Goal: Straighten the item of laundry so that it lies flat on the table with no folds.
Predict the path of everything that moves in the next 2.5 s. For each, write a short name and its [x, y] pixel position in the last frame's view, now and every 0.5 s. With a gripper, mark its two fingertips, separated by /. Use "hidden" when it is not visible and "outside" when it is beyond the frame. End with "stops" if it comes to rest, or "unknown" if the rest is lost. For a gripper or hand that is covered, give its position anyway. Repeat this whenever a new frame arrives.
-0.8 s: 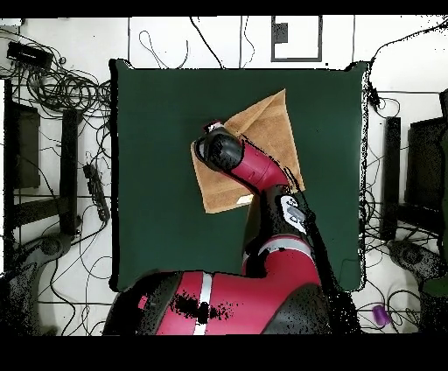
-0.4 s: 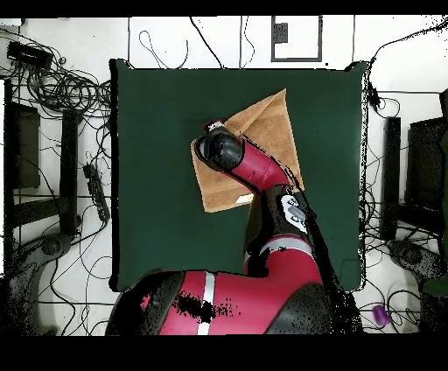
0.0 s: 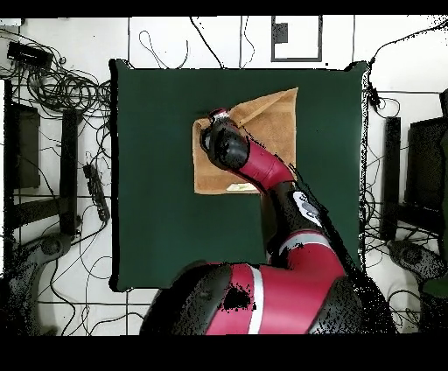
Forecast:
gripper: [224, 116]/[224, 116] [227, 107]/[227, 107] [219, 97]/[225, 109] [222, 101]/[227, 112] [231, 119]/[237, 131] [245, 146]/[250, 158]

